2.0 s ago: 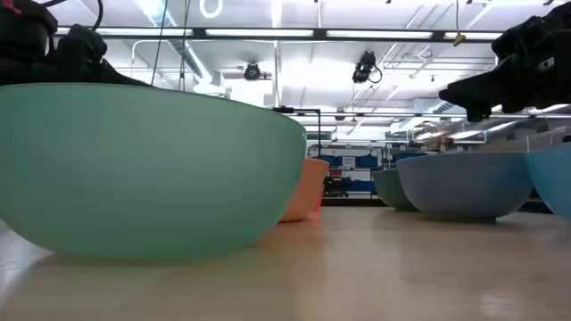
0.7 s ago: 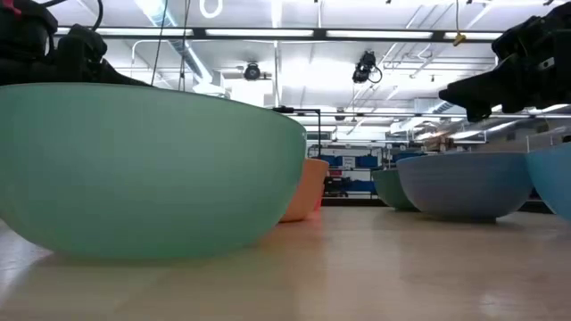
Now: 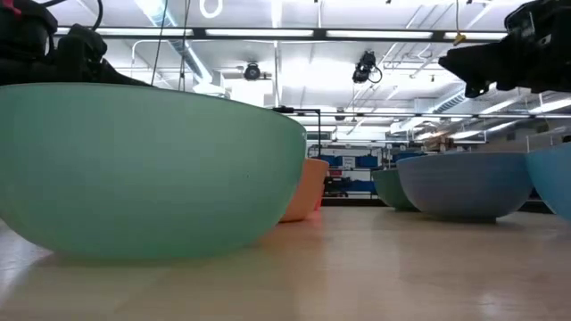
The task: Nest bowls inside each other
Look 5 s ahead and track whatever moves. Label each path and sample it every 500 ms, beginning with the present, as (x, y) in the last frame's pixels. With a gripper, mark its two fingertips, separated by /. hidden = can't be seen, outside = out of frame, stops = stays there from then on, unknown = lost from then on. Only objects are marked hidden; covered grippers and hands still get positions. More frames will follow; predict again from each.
light green bowl: (147, 171) (147, 171) (147, 171) (147, 171) (147, 171) (147, 171) (145, 171) (142, 171) (125, 148) (122, 96) (209, 46)
robot's left gripper: (160, 96)/(158, 93) (160, 65)/(158, 60) (156, 46)/(154, 39) (161, 61)/(157, 49) (151, 100)/(143, 82) (138, 115)/(124, 96) (139, 140)/(125, 123) (145, 163)/(136, 149) (146, 181)/(139, 171) (151, 173)/(151, 172) (259, 77)/(259, 76)
robot's right gripper: (446, 55)/(440, 60) (449, 41)/(442, 48) (455, 18)/(447, 29) (447, 9)/(435, 28) (436, 6)/(428, 26) (449, 54)/(447, 68) (453, 64)/(450, 78) (465, 59)/(460, 74) stops

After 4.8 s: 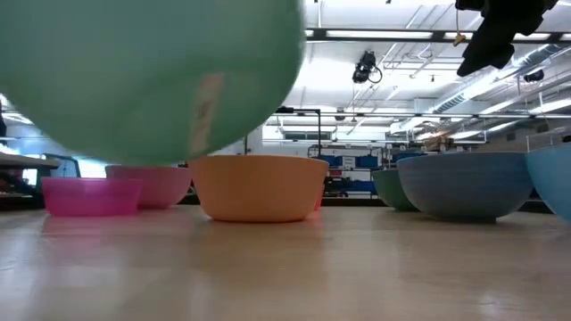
light green bowl: (150, 68) (297, 14) (438, 41) (494, 56) (528, 69) (536, 75) (531, 87) (541, 107) (556, 129) (558, 137) (558, 137)
robot's left gripper: (217, 115)/(217, 114) (321, 7)/(321, 7) (423, 39)/(423, 39) (486, 43)/(486, 42) (515, 62)/(515, 62) (519, 66)/(520, 65) (523, 63)/(529, 59) (536, 53)/(543, 48) (533, 54)/(551, 40) (518, 76)/(536, 63) (447, 109)/(456, 103)
robot's right gripper: (465, 59)/(460, 73) (455, 61)/(451, 73) outside/(420, 11) outside outside outside outside outside outside outside/(433, 15) (470, 69)/(467, 80)

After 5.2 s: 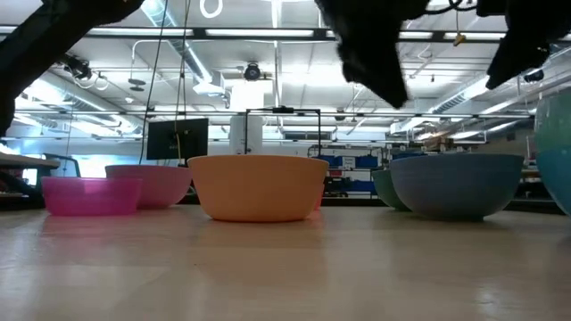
light green bowl: (558, 137) (558, 137) (558, 139) (558, 139) (558, 151) (558, 155) stops
large pale orange bowl: (258, 188) (258, 188) (258, 188) (258, 188) (258, 188) (258, 188) (258, 188) (258, 188) (258, 188) (258, 188) (291, 135)
robot's left gripper: (393, 107)/(396, 102) (286, 49)/(285, 41) outside outside outside outside outside (173, 51)/(167, 39) (198, 117)/(185, 118) (204, 174)/(186, 180) (212, 203)/(207, 205)
robot's right gripper: (492, 76)/(490, 86) (548, 78)/(536, 91) (547, 104)/(537, 111) (541, 98)/(532, 106) (554, 124)/(543, 127) (490, 52)/(485, 61) outside outside (430, 5)/(435, 10) stops

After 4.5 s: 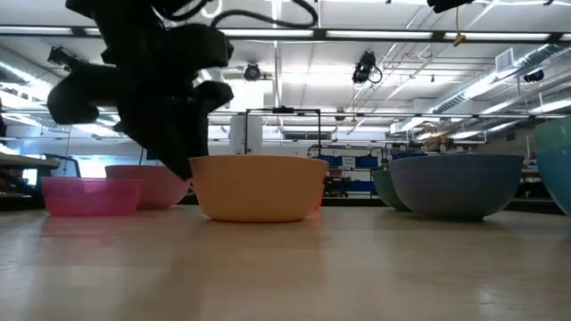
large pale orange bowl: (258, 188) (291, 135) (325, 81) (381, 46) (471, 37) (518, 62) (528, 66) (534, 78) hidden hidden hidden
robot's left gripper: (204, 174)/(186, 180) (212, 203)/(207, 205) (280, 132)/(280, 132) (366, 20)/(366, 20) outside outside outside outside outside (433, 28)/(431, 20) outside
robot's right gripper: (430, 5)/(435, 11) (430, 5)/(435, 10) (429, 8)/(434, 13) (430, 13)/(435, 16) (443, 5)/(452, 7) (446, 7)/(455, 9) (445, 9)/(453, 11) (445, 10)/(453, 11) (444, 10)/(452, 12) (444, 15)/(451, 17) (463, 67)/(470, 67)

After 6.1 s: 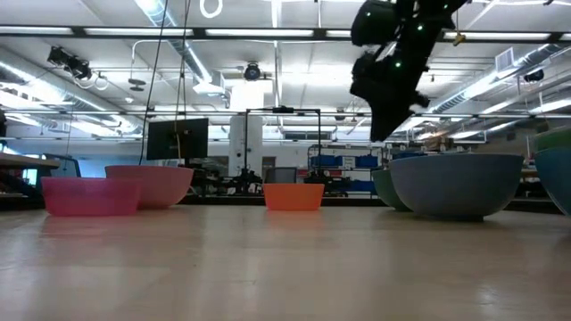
dark green bowl: (410, 190) (410, 190) (410, 190) (410, 190) (422, 179) (482, 125) (542, 71) (557, 100) (560, 108) (556, 123) (556, 123)
robot's left gripper: outside outside outside outside outside outside (173, 16)/(172, 11) (181, 3)/outside stops
robot's right gripper: (373, 140)/(378, 140) (370, 158)/(376, 158) (384, 163)/(390, 163) (391, 183)/(397, 183) (393, 173)/(393, 173) (463, 67)/(463, 67) outside outside outside (515, 43)/(513, 61) (457, 121)/(463, 120)

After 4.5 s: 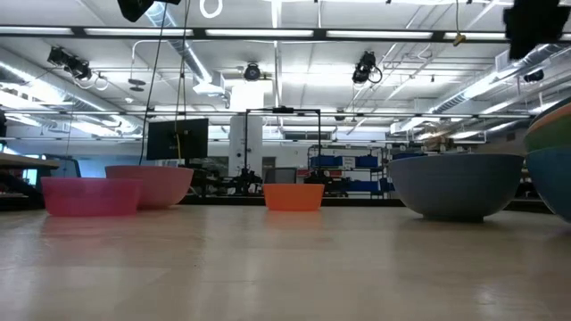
gray bowl: (456, 185) (456, 185) (456, 185) (456, 185) (449, 184) (463, 137) (525, 23) (537, 58) (549, 93) (555, 103) (554, 108)
robot's right gripper: (515, 43)/(513, 61) (457, 121)/(463, 120) (434, 155)/(440, 151) (434, 177)/(439, 172) (447, 197)/(449, 195) (446, 150)/(446, 150) (546, 54)/(546, 54) outside outside outside outside

